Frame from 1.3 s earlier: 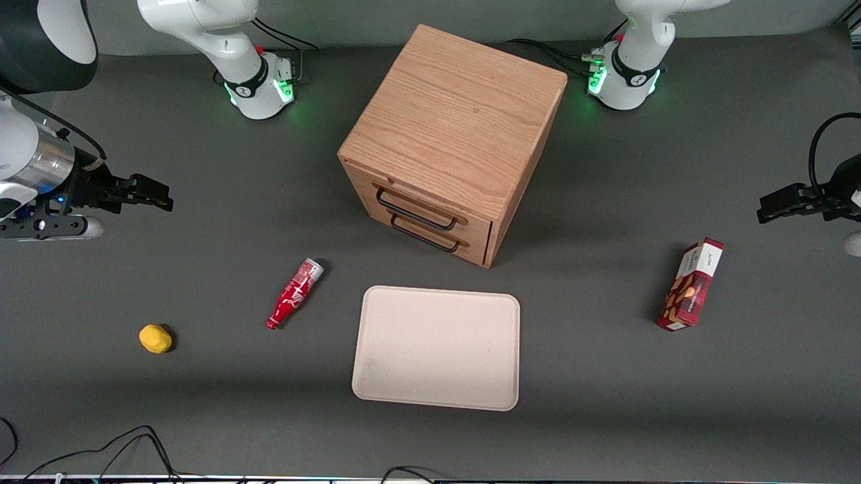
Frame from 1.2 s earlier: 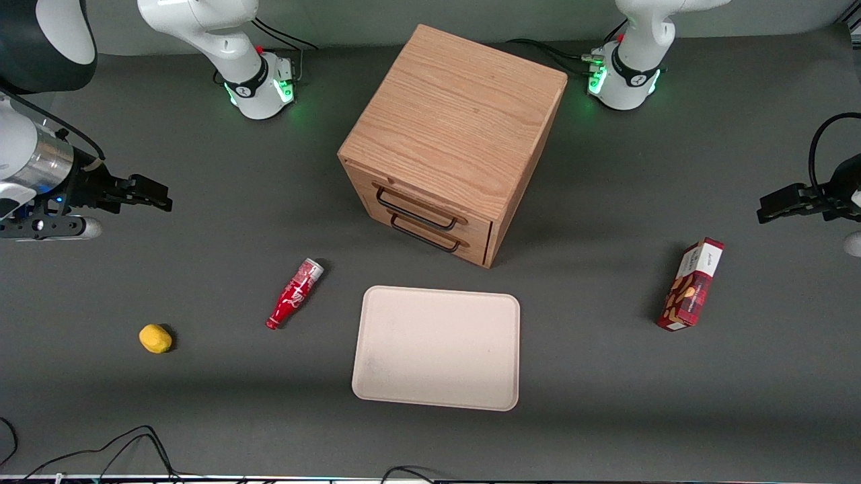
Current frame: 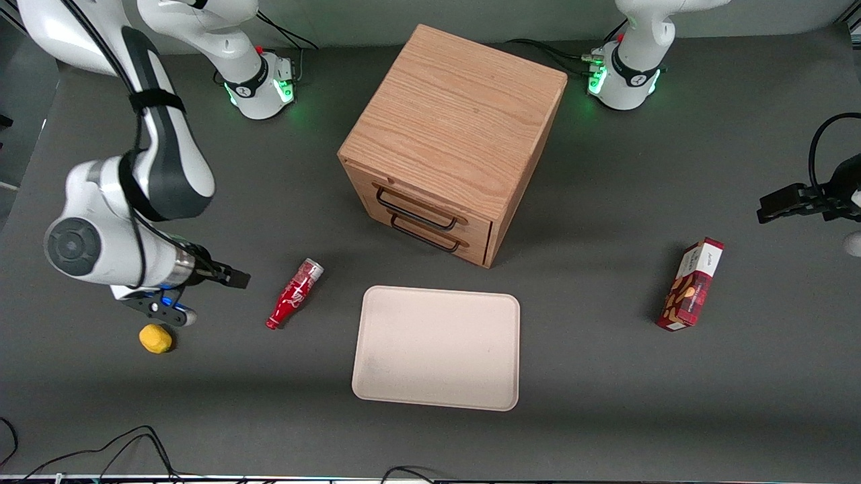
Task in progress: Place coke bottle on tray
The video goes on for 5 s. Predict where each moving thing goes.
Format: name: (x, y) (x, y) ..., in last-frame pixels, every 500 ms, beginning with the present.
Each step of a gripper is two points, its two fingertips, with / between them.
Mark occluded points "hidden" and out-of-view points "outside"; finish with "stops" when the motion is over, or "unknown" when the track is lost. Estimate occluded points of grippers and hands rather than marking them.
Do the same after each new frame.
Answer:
red coke bottle: (295, 293) (295, 293) (295, 293) (295, 293) (295, 293) (295, 293) (288, 289) (254, 270) (220, 248) (273, 288) (325, 326)
gripper: (208, 262)/(245, 277) (258, 283)/(287, 305) (277, 284)/(303, 306) (280, 285)/(305, 307) (280, 286)/(305, 306) (286, 290)/(302, 303) (282, 289)/(298, 303) (246, 265)/(265, 280) (207, 244)/(229, 260) (229, 286)/(251, 301) (315, 325)/(337, 336)

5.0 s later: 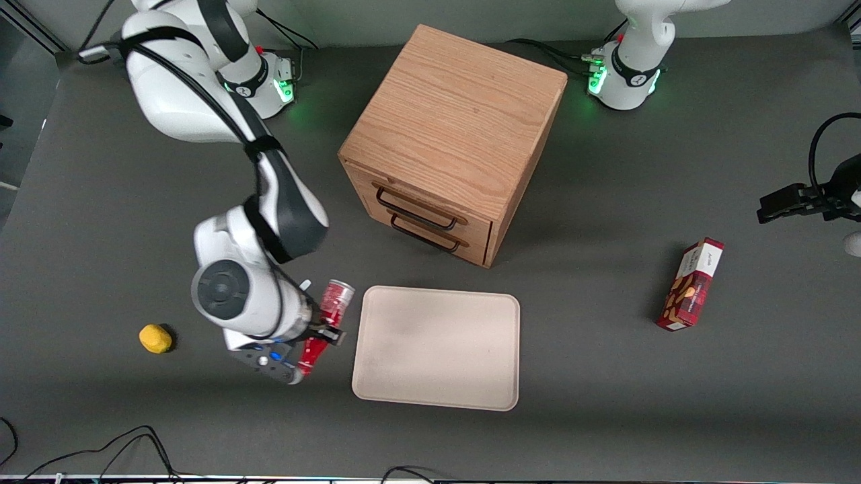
red coke bottle: (324, 325) (340, 329) (356, 333) (369, 336) stops
gripper: (311, 324)/(333, 335) (345, 336)/(367, 342) (358, 338)/(379, 342) (357, 338)/(378, 341) (352, 337)/(387, 341) (351, 337)/(387, 341) (351, 337)/(386, 341) (339, 335)/(376, 340) (262, 297)/(305, 304) (128, 225)/(176, 227) (110, 213)/(159, 214)

